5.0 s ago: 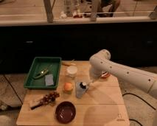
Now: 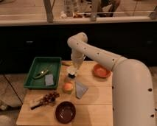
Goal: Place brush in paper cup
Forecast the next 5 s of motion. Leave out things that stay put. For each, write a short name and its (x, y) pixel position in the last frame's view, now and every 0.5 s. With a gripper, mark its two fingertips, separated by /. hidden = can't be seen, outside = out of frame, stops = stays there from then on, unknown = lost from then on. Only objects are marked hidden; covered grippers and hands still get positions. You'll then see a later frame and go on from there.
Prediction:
white dish brush with dark bristles: (74, 72) (74, 72) (73, 72) (73, 71) (73, 71) (72, 71) (71, 72) (70, 72) (70, 73) stops
robot's right gripper: (77, 70)/(76, 70) (77, 70)/(76, 70) (76, 70)/(75, 70) (76, 70)/(75, 70) (76, 70)/(75, 69) (75, 70)/(74, 70) (73, 71)/(72, 70) (72, 71)/(70, 70) (76, 73)/(67, 70) (79, 74)/(64, 69) (79, 74)/(64, 69)

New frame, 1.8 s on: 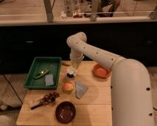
white dish brush with dark bristles: (73, 71) (73, 71) (72, 71) (71, 72) (69, 72) (70, 73) stops
robot's right gripper: (76, 70)/(75, 70) (76, 70)/(75, 69) (74, 70)/(73, 70) (72, 71)/(71, 70) (74, 72)/(69, 70) (79, 73)/(65, 69) (79, 74)/(64, 69) (79, 73)/(65, 69) (79, 73)/(65, 69) stops

